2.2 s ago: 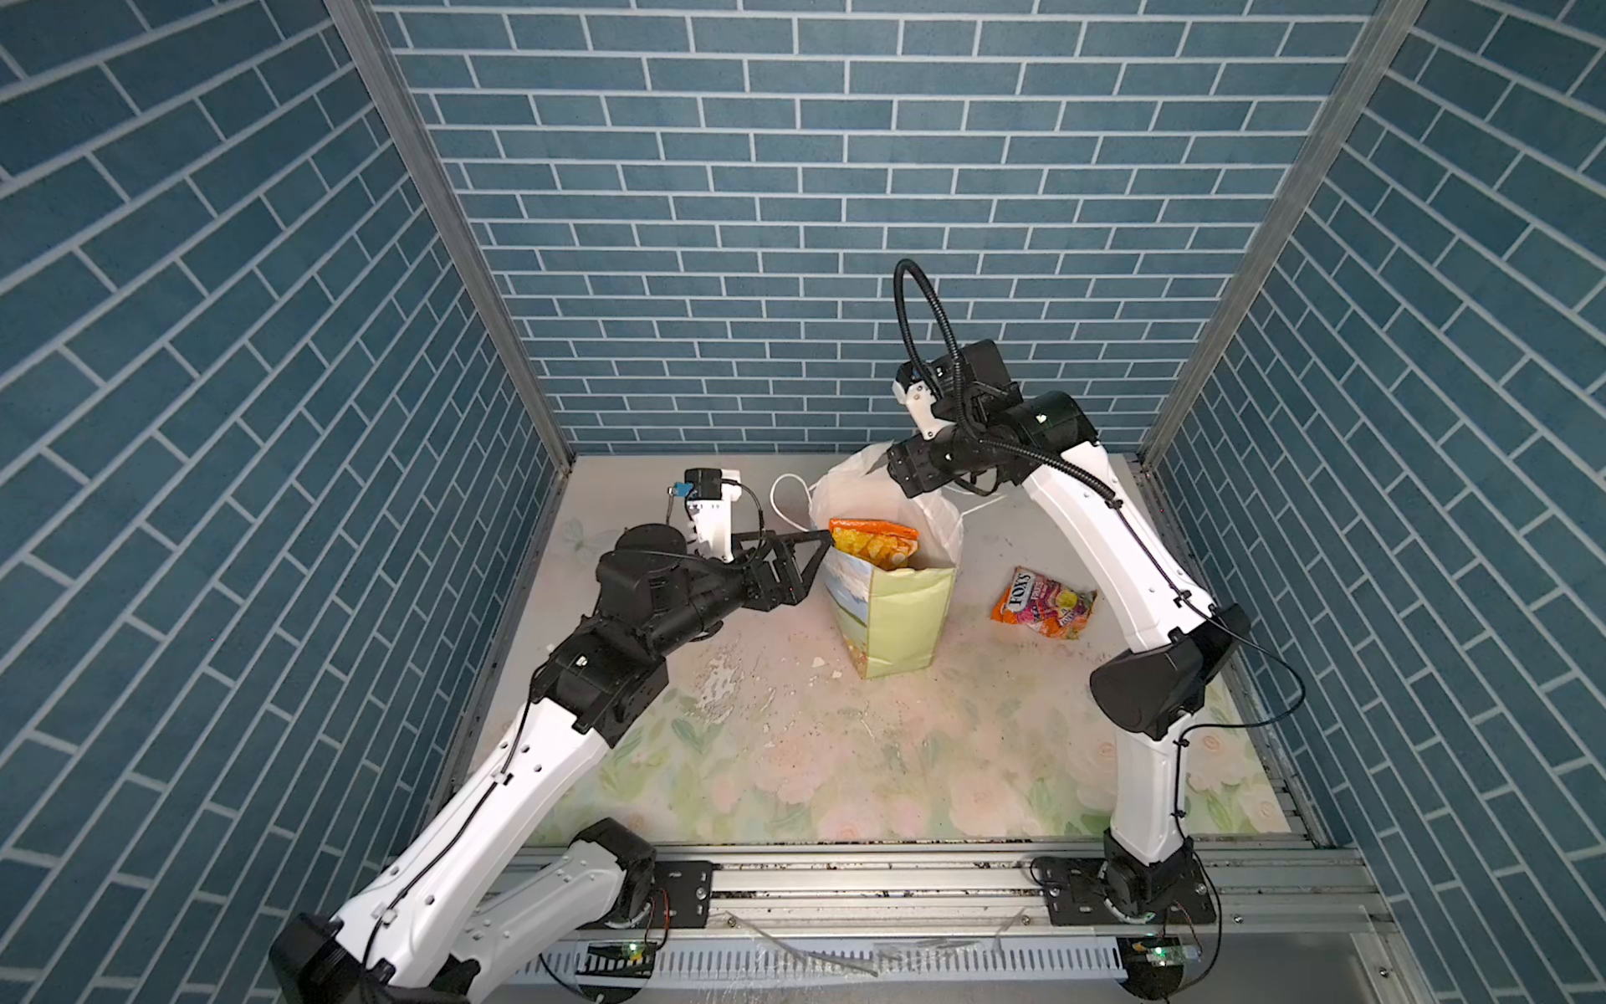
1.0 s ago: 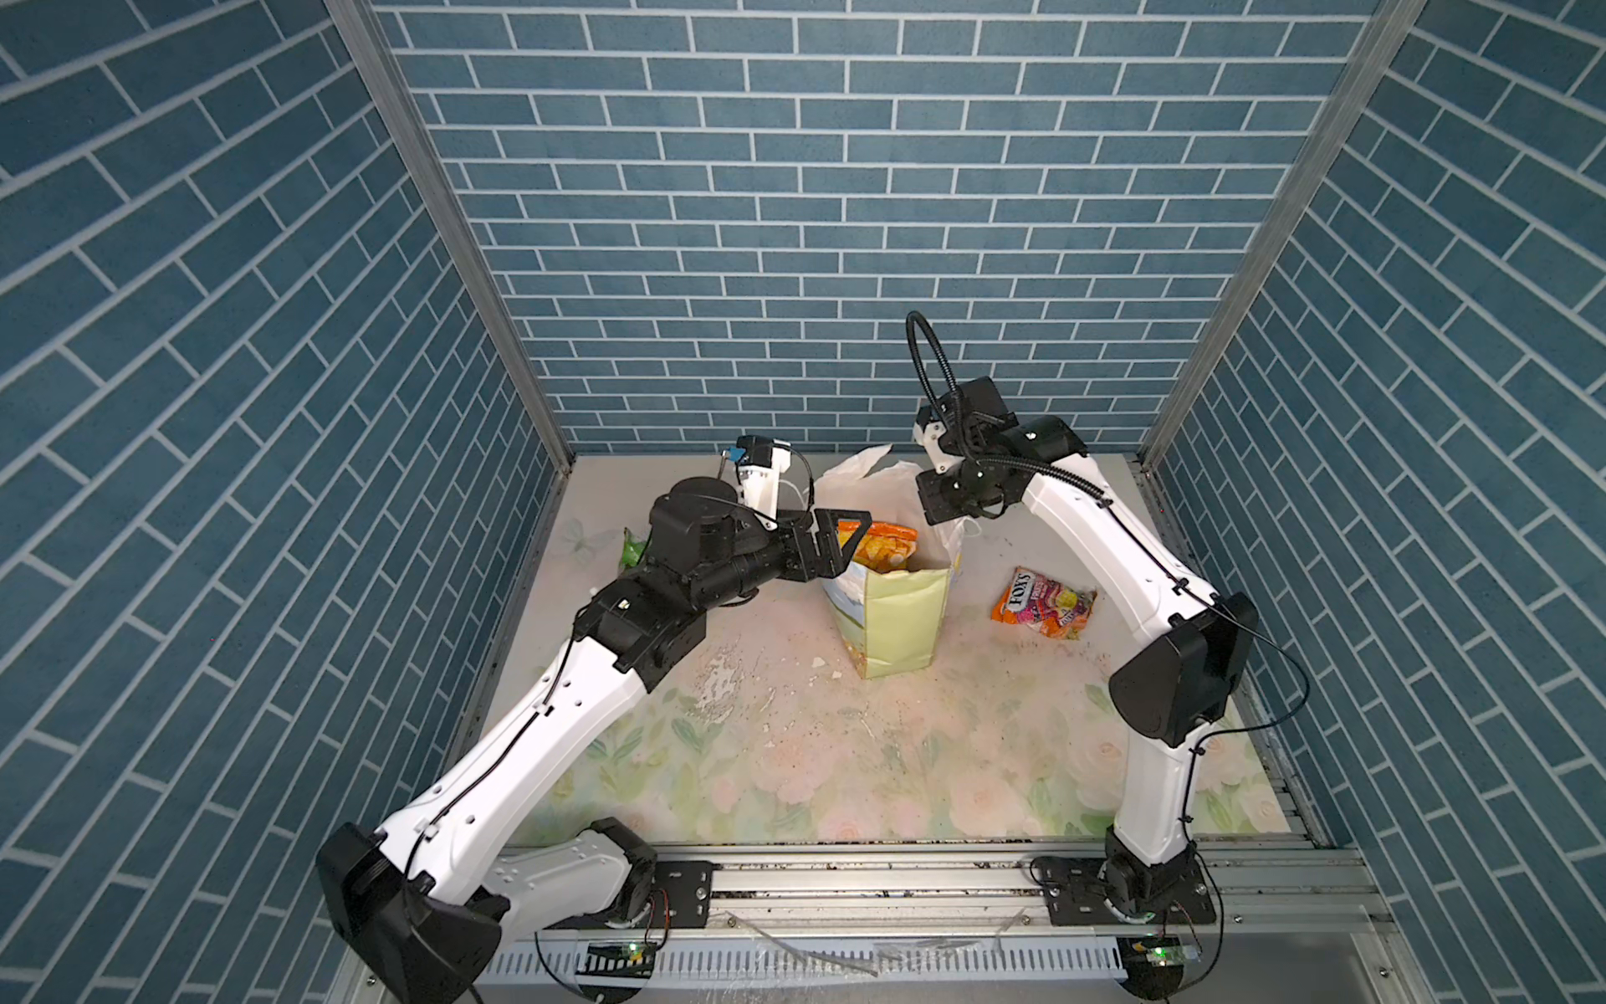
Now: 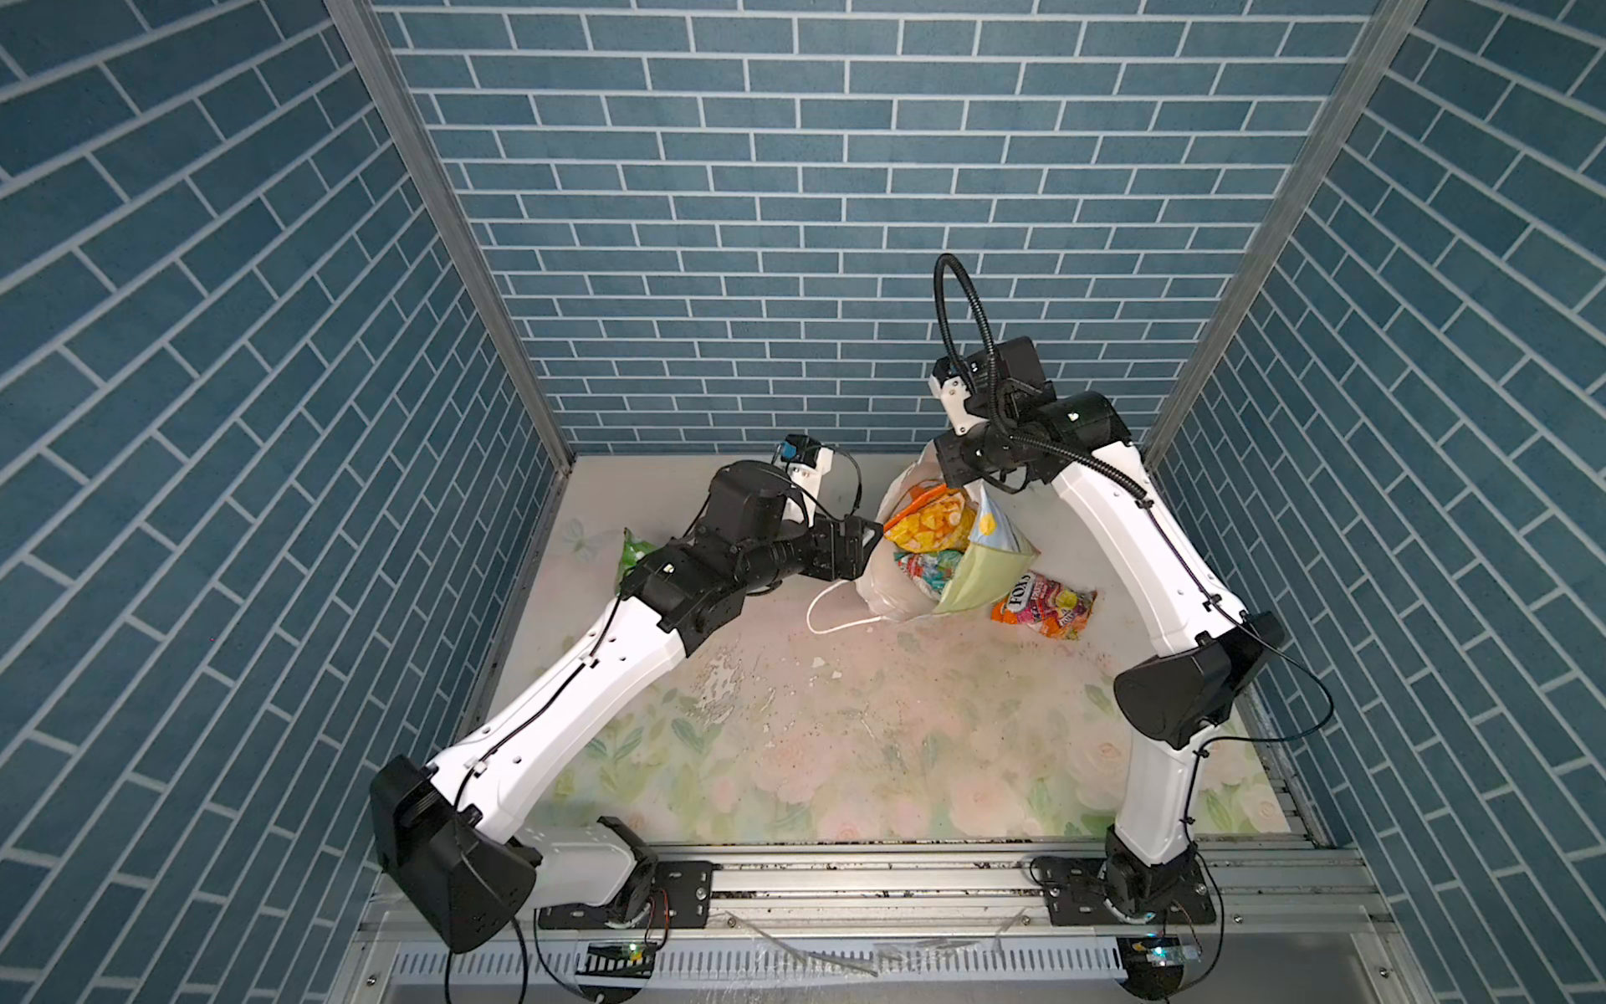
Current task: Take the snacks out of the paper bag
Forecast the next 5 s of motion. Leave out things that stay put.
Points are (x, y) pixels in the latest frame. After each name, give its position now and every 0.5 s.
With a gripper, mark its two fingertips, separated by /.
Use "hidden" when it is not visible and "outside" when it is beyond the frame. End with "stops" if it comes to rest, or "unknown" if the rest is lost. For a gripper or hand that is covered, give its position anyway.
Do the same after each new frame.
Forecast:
paper bag: (946, 545) (923, 567) (921, 572) (921, 578) (921, 581) (921, 583) (924, 590) (923, 601) (916, 607) stops
yellow snack packet: (931, 522) (913, 552) (926, 562) (924, 564) (923, 567) (922, 570) (919, 575) (915, 583) (913, 588) stops
orange Fox's candy packet: (923, 515) (903, 540) (913, 547) (917, 551) (919, 555) (920, 559) (920, 565) (917, 573) (913, 578) stops
teal candy packet: (931, 570) hidden (908, 602) (907, 606) (904, 609) (900, 613) (899, 617) (904, 626) (912, 637) (916, 643) (911, 650)
left gripper: (886, 525)/(866, 570) (921, 550)/(903, 592) (916, 557)/(903, 597) (916, 557)/(907, 596) (922, 559)/(915, 596) (932, 561)/(925, 597) (933, 563)/(926, 597) (915, 562)/(910, 594) (902, 571)/(895, 606) (905, 592)/(895, 629) (916, 590)/(906, 625)
right gripper: (949, 477)/(959, 484) (931, 507)/(941, 515) (944, 517)/(954, 525) (947, 530)/(957, 537) (944, 538)/(955, 546) (938, 544)/(948, 551) (933, 550)/(942, 558) (932, 558)/(942, 565) (937, 570)/(947, 578) (936, 586)/(946, 593) (923, 595)/(934, 602)

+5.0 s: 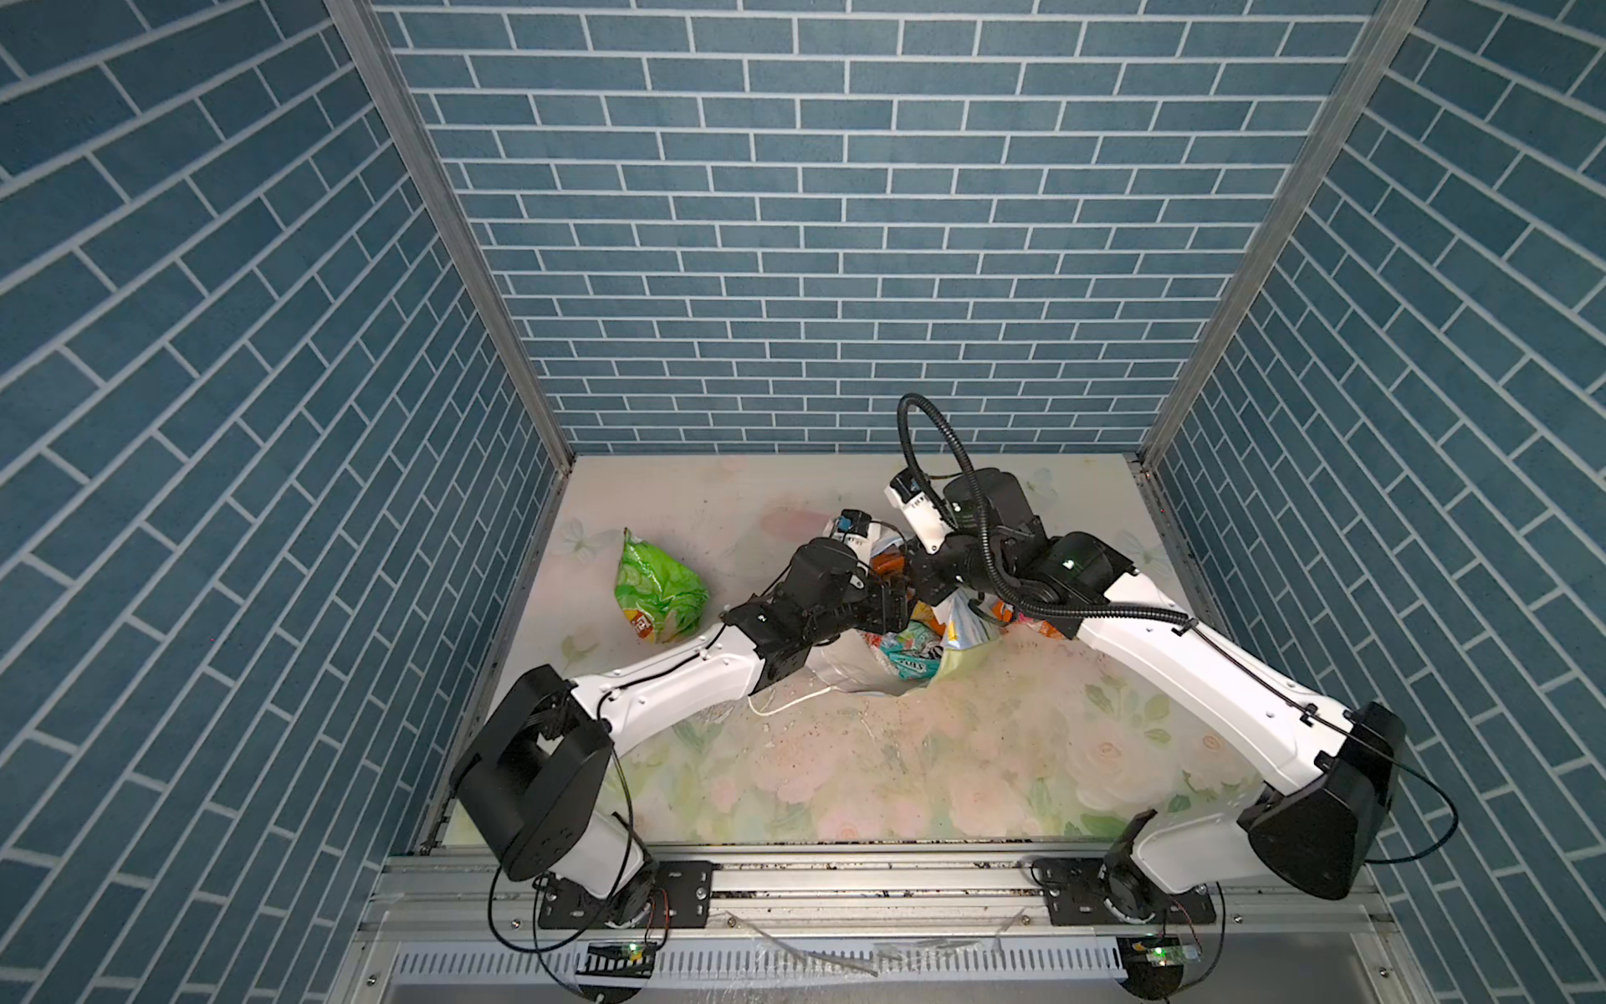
orange Fox's candy packet: (901, 582) (903, 590) (903, 592) (903, 595) (905, 597) (908, 602) (906, 600) (913, 602) stops
left gripper: (916, 590)/(906, 625) (918, 590)/(901, 622) (921, 590)/(903, 620) (923, 586)/(906, 616) (922, 589)/(904, 619) (918, 600)/(898, 630) (906, 602)/(888, 635) (918, 612)/(891, 645) (924, 620)/(894, 650) stops

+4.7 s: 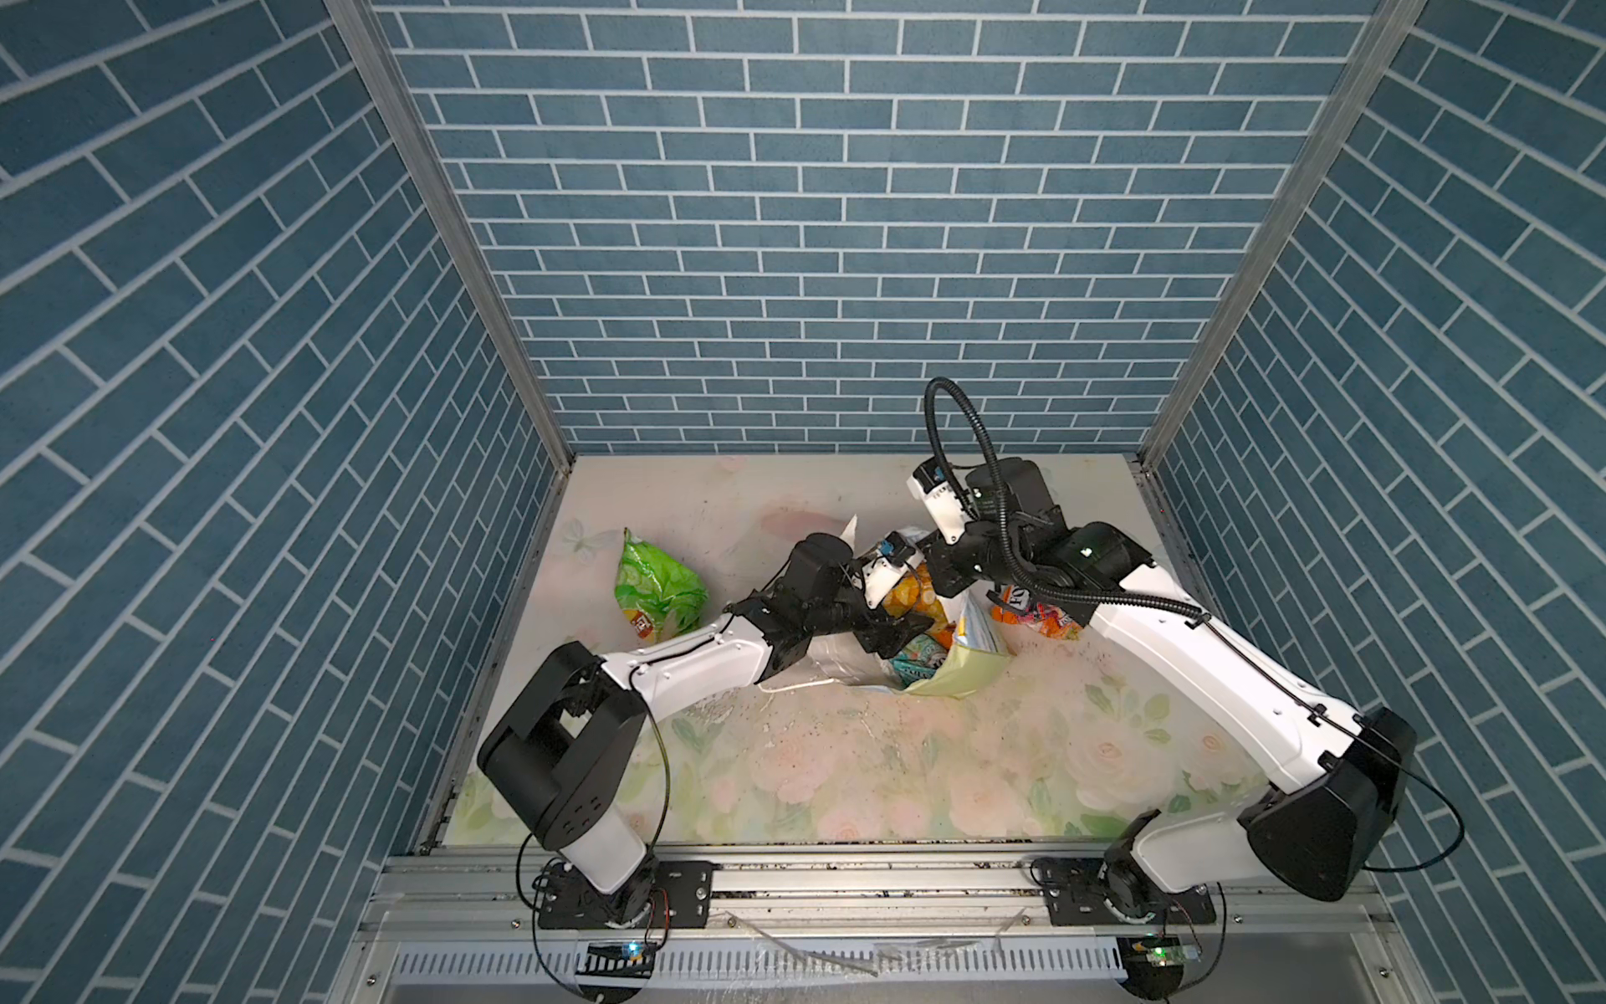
yellow snack packet: (911, 597) (911, 595) (916, 596) (920, 595) (916, 578) (914, 567) (915, 559) (911, 545) (906, 530) (880, 513) (835, 491)
teal candy packet: (916, 655) (916, 653) (916, 650) (916, 649) (914, 646) (913, 641) (915, 638) (918, 634) (921, 630) stops
left gripper: (934, 620)/(903, 650) (934, 616)/(903, 646) (927, 606)/(905, 636) (917, 595)/(903, 621) (903, 584)/(895, 601) (895, 580)/(887, 593) (891, 576)/(886, 588) (885, 564)/(880, 575) (878, 550)/(873, 560) (857, 535)/(854, 545) (820, 518)/(817, 528)
right gripper: (939, 587)/(949, 595) (941, 587)/(951, 595) (945, 585)/(955, 592) (947, 582)/(957, 590) (950, 582)/(960, 590) (953, 578)/(963, 586) (958, 575)/(968, 583) (966, 574)/(976, 581) (976, 572)/(986, 580) (979, 567)/(989, 575) (975, 558)/(985, 566)

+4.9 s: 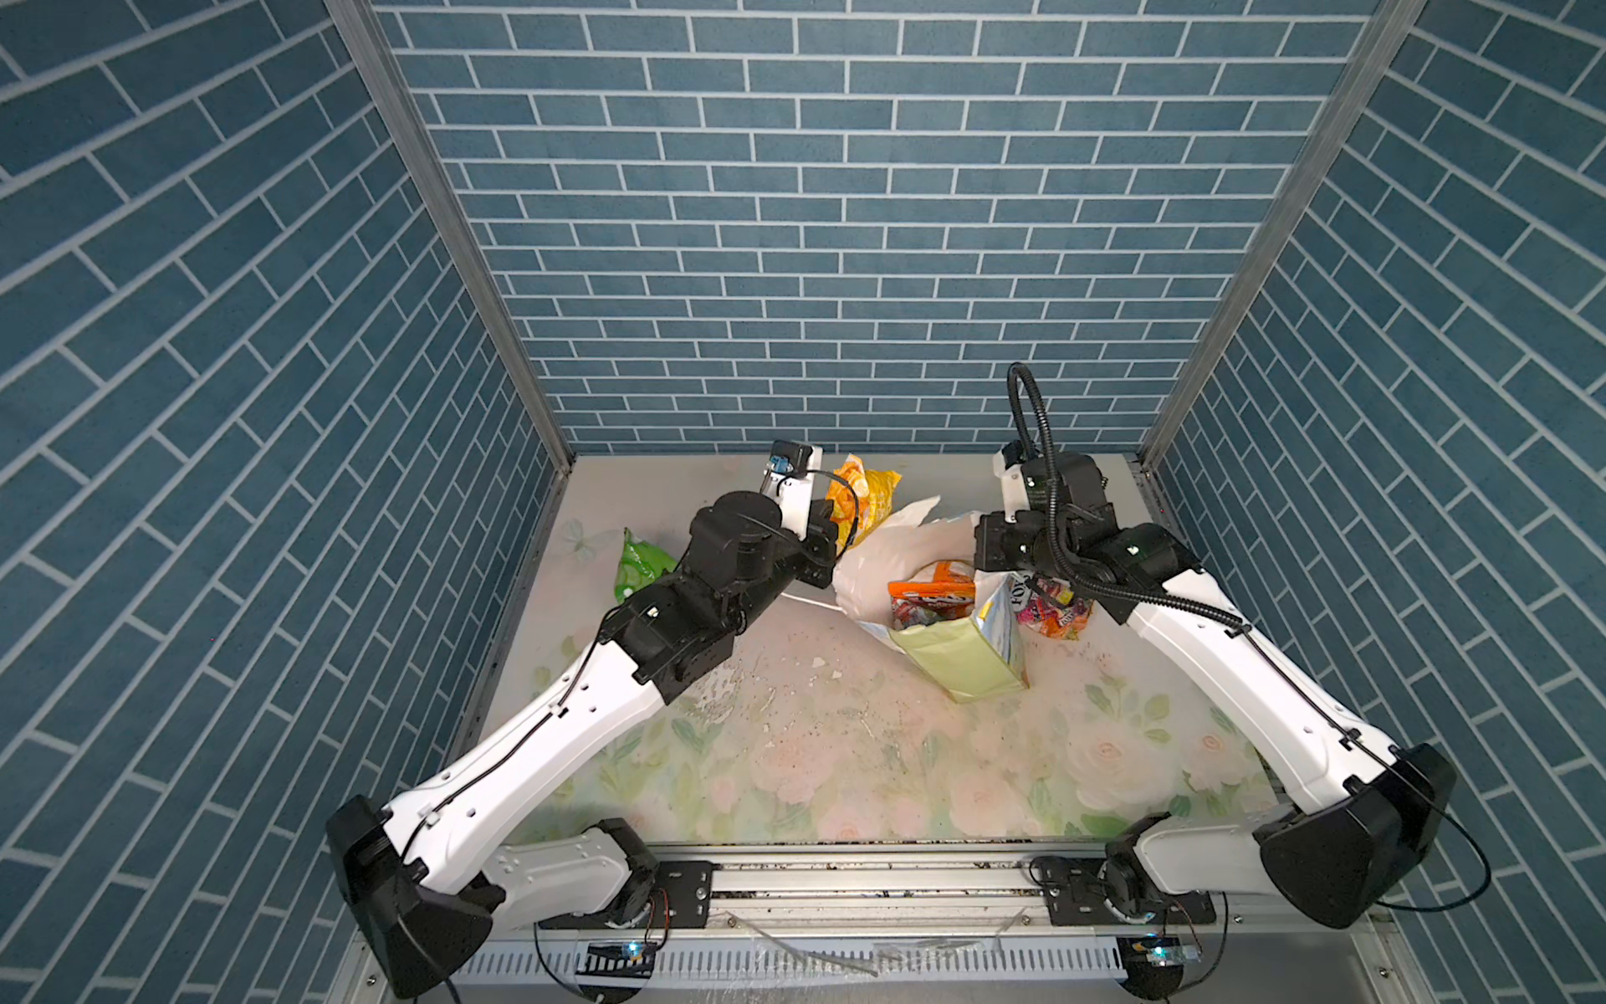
paper bag: (939, 602) (928, 600) (928, 600) (928, 600) (928, 602) (931, 601) (942, 593) (959, 578) (967, 572) stops
yellow snack packet: (858, 499) (737, 464) (612, 539) (625, 612) stops
green chip packet: (657, 587) (660, 590) (660, 589) (665, 583) (692, 562) (703, 555) stops
left gripper: (841, 525)/(838, 535) (733, 498)/(731, 508) (619, 550)/(616, 560) (622, 596)/(613, 609) (645, 573)/(627, 599) (655, 531)/(648, 567) (667, 512)/(678, 552) (698, 517)/(706, 561) (718, 518)/(724, 565) (732, 516)/(733, 566) (745, 515)/(743, 567)
right gripper: (979, 562)/(989, 570) (961, 545)/(971, 552) (958, 545)/(968, 552) (957, 546)/(967, 553) (961, 550)/(971, 557) (966, 547)/(976, 556) (962, 528)/(974, 542) (942, 493)/(957, 515) (950, 488)/(967, 511) (977, 501)/(993, 523) (1004, 515)/(1019, 535)

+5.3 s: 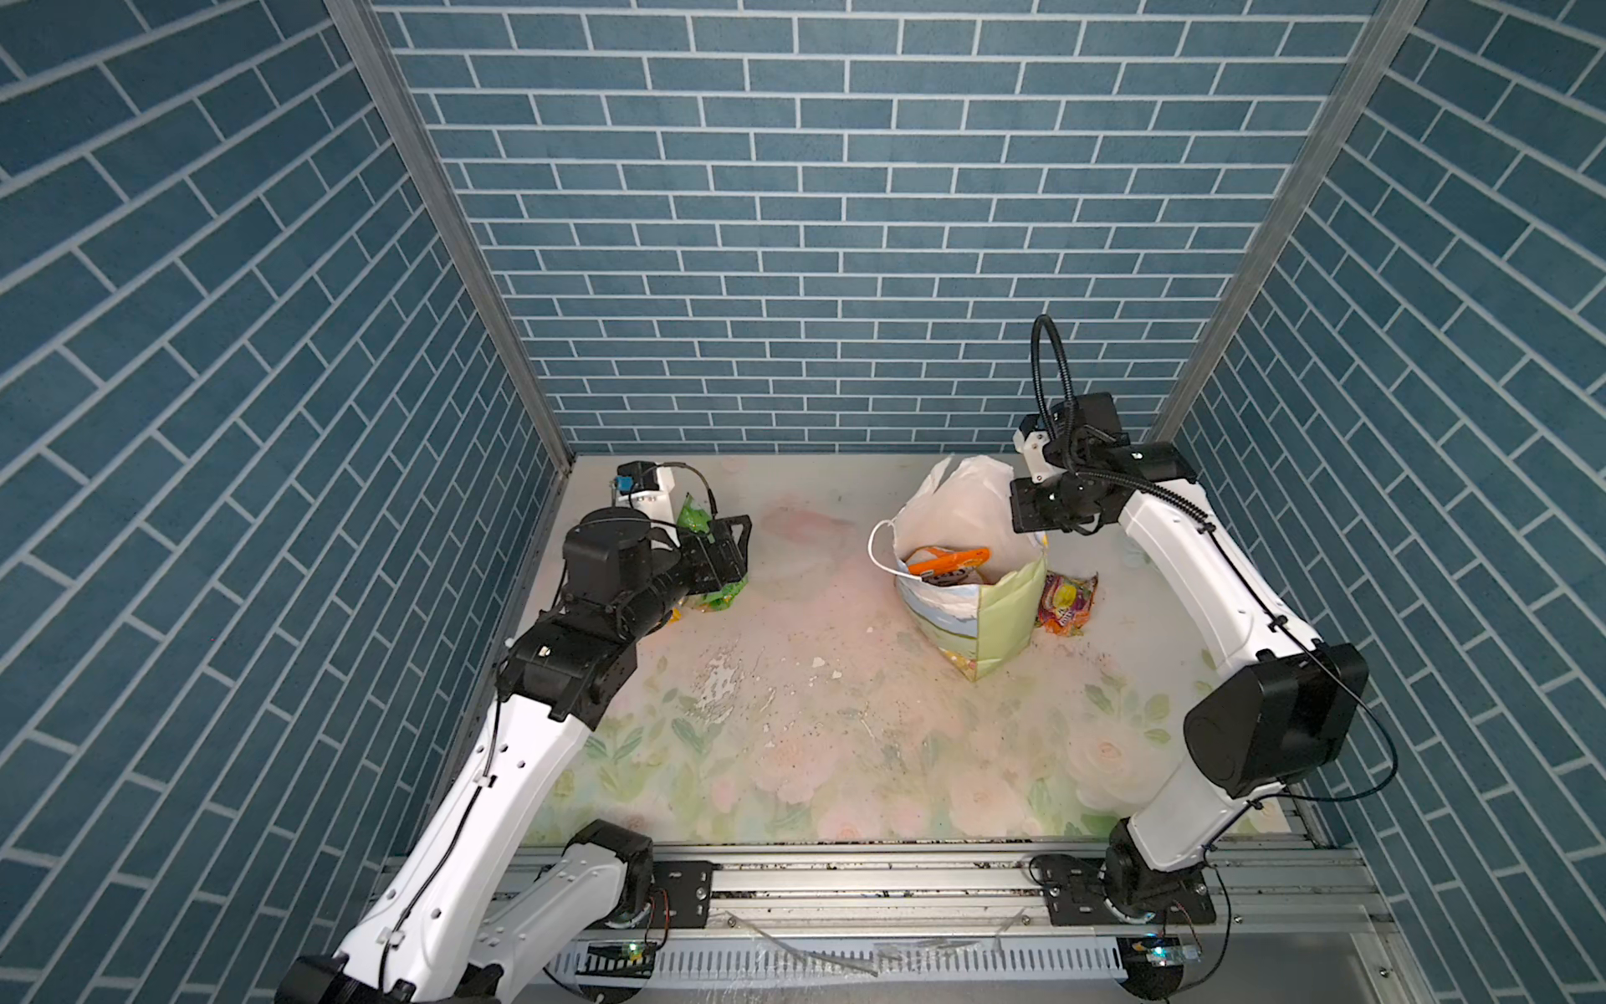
paper bag: (969, 570) (971, 555) (931, 540) (911, 584) (897, 613) (895, 621) stops
orange Fox's candy packet: (949, 567) (956, 562) (931, 542) (902, 571) (886, 587) (883, 593) stops
teal candy packet: hidden (949, 592) (923, 572) (918, 605) (910, 625) (904, 632) (905, 636) stops
left gripper: (750, 517)/(745, 570) (770, 505)/(758, 565) (821, 545)/(800, 605) (835, 584)/(813, 641) (845, 625)/(820, 679) (863, 646)/(837, 698) (882, 644)/(859, 695) (896, 638)/(876, 688) (908, 632)/(888, 681) (916, 626)/(898, 673) (903, 618)/(895, 660)
right gripper: (1014, 522)/(1024, 532) (1016, 502)/(1026, 510) (951, 527)/(961, 535) (931, 568)/(941, 576) (913, 597)/(923, 604) (906, 608)/(916, 615) stops

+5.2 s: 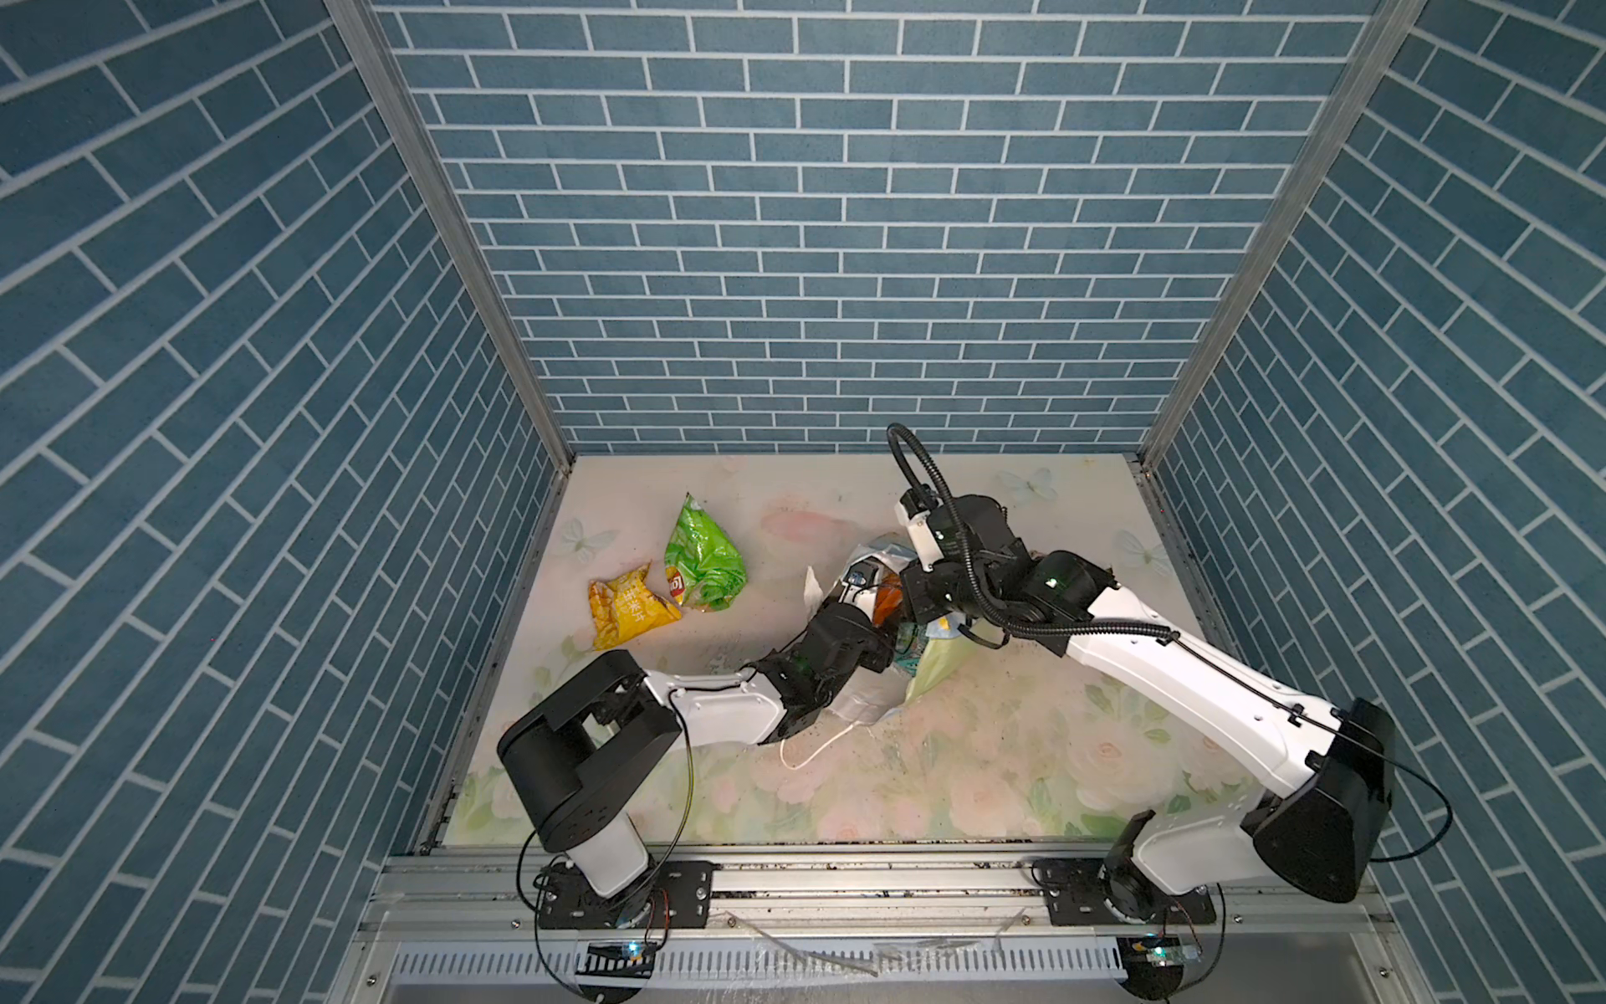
orange Fox's candy packet: (886, 600) (884, 598) (882, 596) (880, 595) (878, 595) (873, 592) (866, 585) (855, 583) (848, 585) (831, 590) (813, 590)
left gripper: (898, 615)/(893, 655) (896, 611)/(893, 648) (895, 607)/(893, 642) (891, 606)/(892, 635) (886, 607)/(888, 630) (878, 610)/(881, 625) (866, 610)/(871, 622) (849, 613)/(854, 625) (833, 615)/(838, 627) (811, 617)/(816, 630) (790, 617)/(795, 630)

